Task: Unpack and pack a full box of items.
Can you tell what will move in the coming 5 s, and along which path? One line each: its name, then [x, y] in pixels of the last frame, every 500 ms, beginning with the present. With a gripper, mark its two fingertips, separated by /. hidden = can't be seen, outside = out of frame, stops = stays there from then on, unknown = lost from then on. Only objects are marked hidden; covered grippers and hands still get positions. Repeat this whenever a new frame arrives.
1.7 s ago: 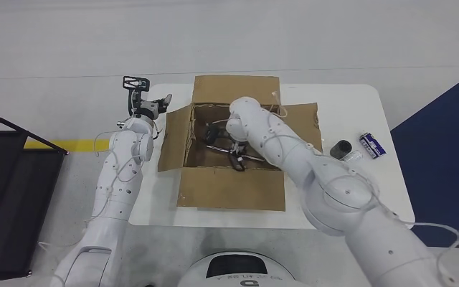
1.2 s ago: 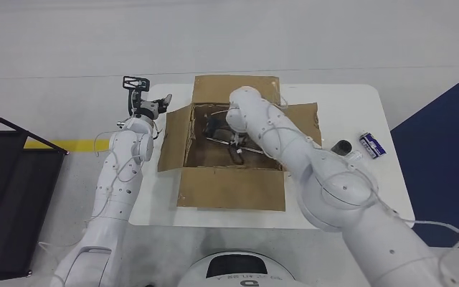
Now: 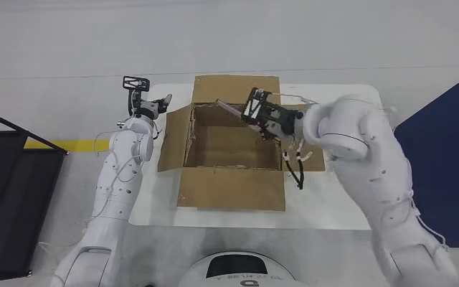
long metal tube: [247, 121] [283, 140] [319, 160] [326, 169] [320, 170] [316, 171] [313, 171] stops
robot's right gripper: [250, 121]/[251, 120] [316, 135]/[316, 134] [345, 169]/[346, 169] [323, 167]/[323, 167] [319, 169]/[319, 169] [314, 170]/[324, 170] [330, 148]/[351, 149] [297, 125]/[318, 114] [244, 131]/[263, 109] [246, 141]/[259, 126] [253, 141]/[266, 128]

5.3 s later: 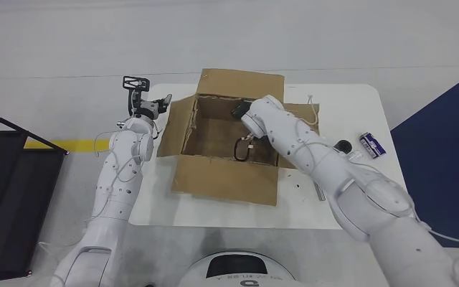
small metal valve fitting: hidden hidden hidden hidden [270, 130] hidden [260, 132] [260, 132] hidden hidden hidden
robot's right gripper: [257, 138]/[269, 127] [260, 136]/[272, 124] [255, 127]/[255, 127] [250, 121]/[259, 113] [280, 104]/[296, 97] [266, 107]/[283, 97] [259, 114]/[285, 93] [257, 113]/[285, 91] [245, 136]/[259, 121] [247, 140]/[261, 126] [251, 137]/[264, 125]

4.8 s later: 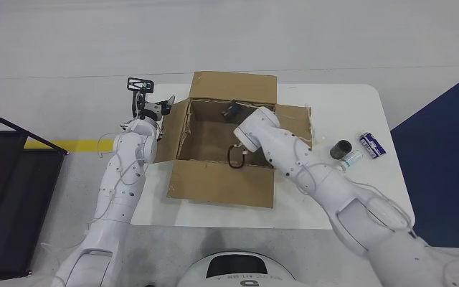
cardboard box: [229, 135] [229, 135] [229, 133] [230, 130] [230, 130] [230, 130] [236, 133] [242, 136] [243, 134] [245, 132] [248, 130]
robot's left gripper: [135, 92]/[175, 98] [135, 92]/[175, 98] [135, 92]/[175, 98] [135, 92]/[175, 98] [135, 92]/[175, 98] [143, 90]/[182, 99] [163, 106]/[194, 125] [152, 102]/[186, 120] [158, 102]/[191, 121] stops
robot's right gripper: [248, 137]/[262, 124] [250, 135]/[263, 125] [251, 135]/[260, 127] [253, 127]/[260, 122] [251, 135]/[260, 128] [248, 133]/[257, 125] [250, 137]/[263, 126] [257, 135]/[271, 124] [261, 135]/[273, 126] [265, 132]/[271, 128] [262, 118]/[263, 118]

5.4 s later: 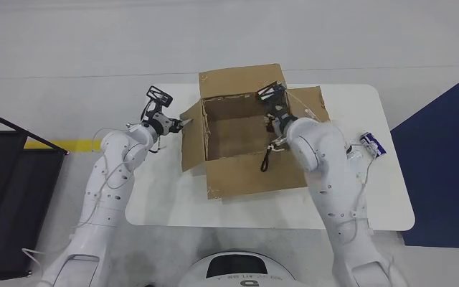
cardboard box: [250, 128] [250, 128] [245, 130] [237, 132] [229, 134] [233, 134] stops
small metal valve fitting: hidden [272, 119] [268, 122] [261, 126] [255, 130] hidden hidden hidden hidden [248, 123] [269, 112]
robot's right gripper: [265, 117]/[276, 111] [267, 108]/[308, 96] [256, 121]/[285, 106] [263, 107]/[296, 96] [245, 124]/[268, 104] [237, 140]/[262, 109] [235, 142]/[255, 117] [245, 136]/[258, 123] [247, 131]/[250, 128] [245, 122]/[248, 118] [270, 113]/[272, 110]

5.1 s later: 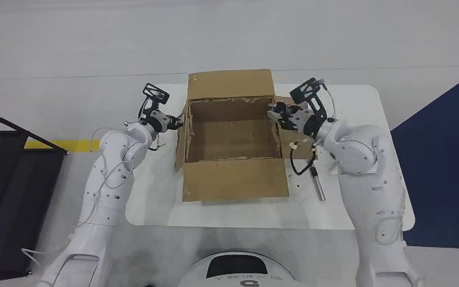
small metal valve fitting: [273, 110] [361, 142] [361, 170] [356, 182] [354, 185] [354, 185] [354, 185] [354, 185] [354, 185] [357, 181] [359, 180]
robot's right gripper: [270, 109]/[273, 107] [357, 141]/[360, 140] [366, 167]/[369, 166] [353, 182]/[359, 180] [357, 167]/[384, 165] [357, 163]/[396, 161] [357, 163]/[396, 161] [349, 181]/[389, 173] [348, 183]/[365, 178] [357, 180]/[358, 179] [360, 174]/[360, 174]

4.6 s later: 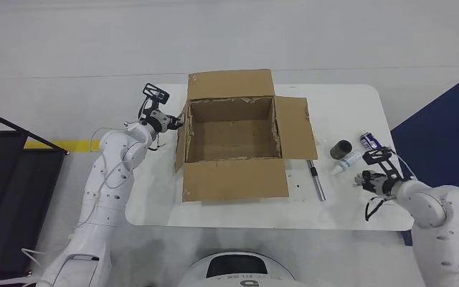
small metal valve fitting: [358, 180] [359, 179] [302, 139] [243, 137] [243, 132] stops
dark cylindrical cup: [341, 149] [341, 149] hidden [341, 149] [341, 149] [341, 149] [341, 149] [341, 149] [340, 150] [339, 149] [344, 134]
robot's right gripper: [360, 176]/[361, 176] [361, 175]/[361, 174] [300, 134]/[300, 134] [242, 131]/[243, 131] [243, 125]/[244, 124] [238, 130]/[251, 121] [280, 126]/[316, 106] [338, 140]/[369, 139] [332, 142]/[352, 139] [332, 147]/[346, 145] [340, 129]/[355, 126]

